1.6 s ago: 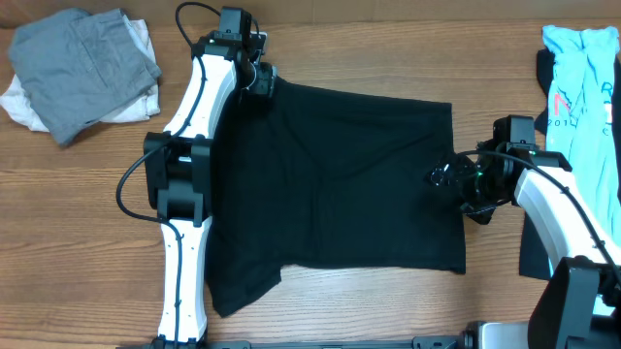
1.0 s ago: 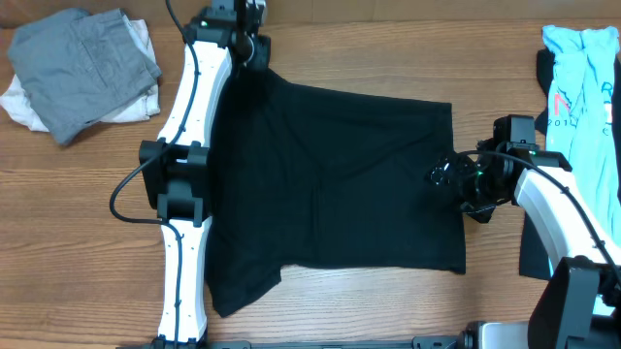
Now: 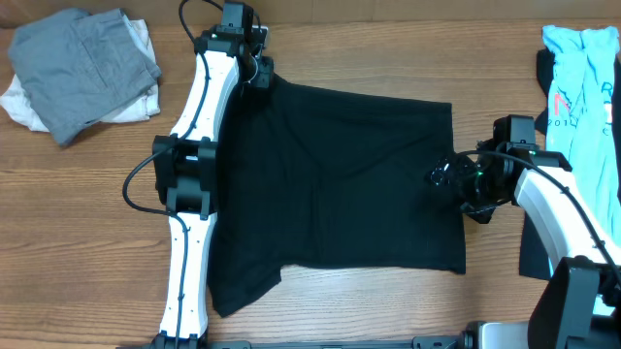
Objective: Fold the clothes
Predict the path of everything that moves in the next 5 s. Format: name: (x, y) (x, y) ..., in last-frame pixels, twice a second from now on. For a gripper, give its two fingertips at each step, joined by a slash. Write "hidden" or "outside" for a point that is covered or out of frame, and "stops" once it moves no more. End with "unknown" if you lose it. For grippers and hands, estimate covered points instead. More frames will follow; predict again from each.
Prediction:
robot's left gripper: (251, 79)/(270, 80) (261, 78)/(262, 78) (263, 57)/(267, 57) (251, 57)/(289, 56) (208, 70)/(255, 64) (209, 102)/(255, 96) stops
robot's right gripper: (425, 180)/(458, 207) (425, 180)/(458, 206) (428, 184)/(459, 209) (429, 179)/(460, 204) (451, 89)/(484, 113) (435, 92)/(458, 111) (423, 104)/(446, 122) (430, 107)/(438, 113) (443, 100)/(443, 100) (452, 97)/(471, 110) (469, 80)/(507, 103)

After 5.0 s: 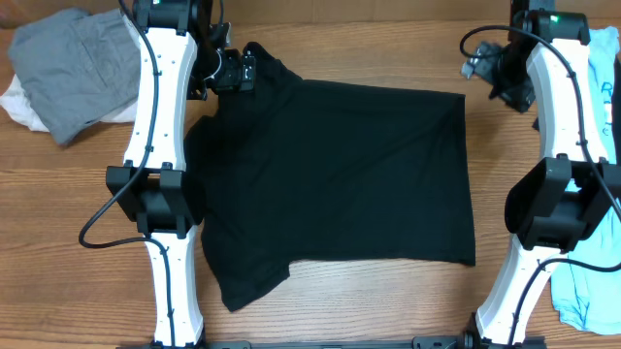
robot's left gripper: (208, 98)/(254, 92) (208, 98)/(254, 92) (208, 98)/(254, 92) (208, 98)/(254, 92) (204, 101)/(250, 95) (206, 93)/(261, 93) (187, 162)/(244, 160) (247, 218)/(247, 218) (247, 258)/(247, 258) (244, 278)/(245, 278) (244, 289)/(244, 289)
robot's right gripper: (469, 80)/(507, 103) (439, 117)/(453, 124) (445, 140)/(445, 140) (446, 141)/(471, 153) (462, 119)/(506, 141) (456, 119)/(506, 139) (450, 162)/(503, 183) (439, 208)/(446, 211) (440, 218)/(440, 218) (447, 226)/(447, 227) (445, 231)/(445, 231)

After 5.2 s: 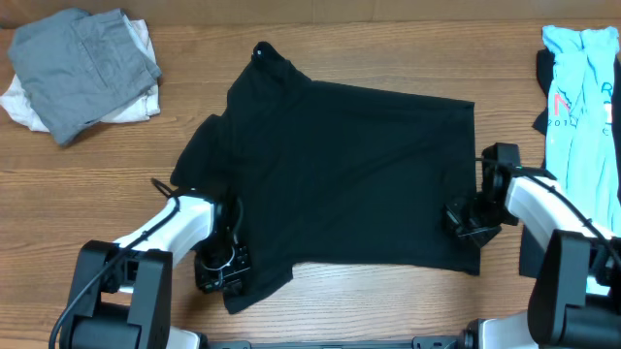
robot's left gripper: (239, 293)/(239, 293) (227, 303)/(227, 303) (234, 240)/(234, 240) (231, 256)/(231, 256) (225, 261)/(225, 261) (216, 269)/(217, 269) (196, 248)/(222, 234) (197, 266)/(244, 249) (209, 296)/(258, 280) (216, 317)/(261, 298) (222, 310)/(261, 293)
robot's right gripper: (449, 233)/(449, 233) (465, 242)/(465, 242) (476, 223)/(476, 223) (470, 222)/(470, 222) (470, 221)/(470, 221) (470, 219)/(470, 219) (472, 192)/(487, 206) (465, 187)/(504, 223) (471, 188)/(511, 225) (471, 187)/(510, 223) (467, 193)/(506, 231)

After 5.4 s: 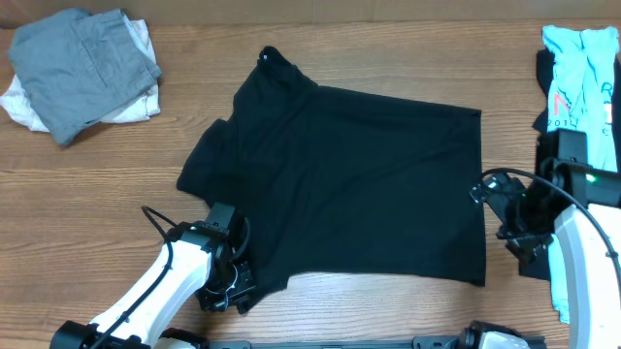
black t-shirt: (335, 182) (335, 182) (335, 182) (335, 182) (335, 182) (336, 181) (339, 178) (340, 166) (339, 157) stops
robot's left gripper: (239, 302)/(243, 300) (240, 301)/(242, 300) (241, 301)/(241, 300) (241, 301)/(241, 300) (241, 301)/(241, 300) (241, 302)/(242, 302) (243, 264)/(243, 264) (247, 210)/(247, 210) (236, 197)/(236, 197) (235, 183)/(235, 183) (235, 172)/(238, 172)
robot's right gripper: (473, 204)/(509, 245) (473, 232)/(502, 275) (455, 250)/(478, 291) (452, 256)/(470, 293) (452, 263)/(465, 292) (456, 277)/(456, 277) (464, 276)/(464, 276) (469, 245)/(469, 245) (466, 214)/(466, 214) (458, 196)/(458, 198) (457, 193)/(461, 205)

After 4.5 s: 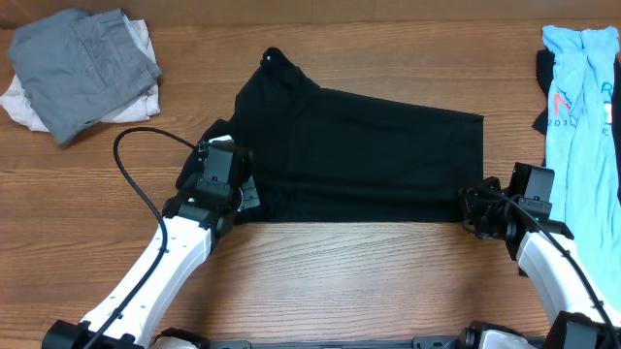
robot's left gripper: (235, 183)/(235, 183) (235, 172)/(238, 172) (214, 171)/(260, 165) (237, 191)/(268, 188) (263, 202)/(295, 195) (262, 207)/(292, 196) (260, 196)/(290, 185) (263, 193)/(290, 183) (269, 190)/(284, 184) (276, 169)/(281, 168) (255, 161)/(297, 153)
robot's right gripper: (458, 196)/(458, 198) (457, 193)/(461, 205) (448, 171)/(460, 204) (420, 153)/(439, 179) (419, 160)/(440, 187) (420, 160)/(441, 187) (421, 163)/(442, 190) (421, 163)/(442, 190) (421, 165)/(443, 192) stops

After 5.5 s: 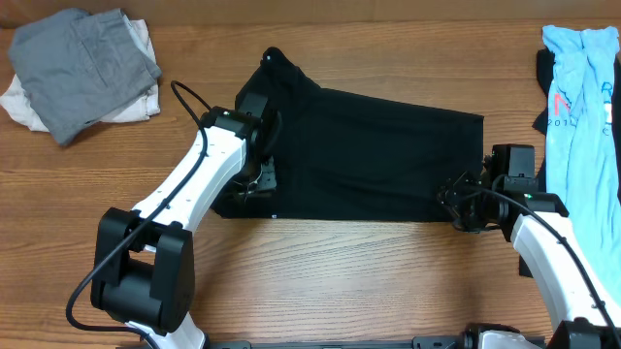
black t-shirt: (336, 153) (336, 153) (336, 153) (327, 158) (321, 161) stops
robot's left gripper: (242, 194)/(259, 192) (255, 202)/(255, 202) (241, 208)/(241, 208) (224, 219)/(224, 219) (223, 219)/(224, 219) (223, 219)/(224, 219) (224, 218)/(224, 218) (219, 181)/(221, 181) (205, 117)/(252, 105) (246, 55)/(291, 51) (270, 80)/(310, 78)
robot's right gripper: (433, 191)/(445, 205) (434, 203)/(435, 204) (434, 205)/(435, 206) (436, 213)/(436, 214) (434, 216)/(436, 217) (433, 210)/(434, 212) (442, 181)/(445, 185) (446, 143)/(472, 171) (452, 80)/(485, 109) (441, 77)/(476, 101) (445, 90)/(482, 113)

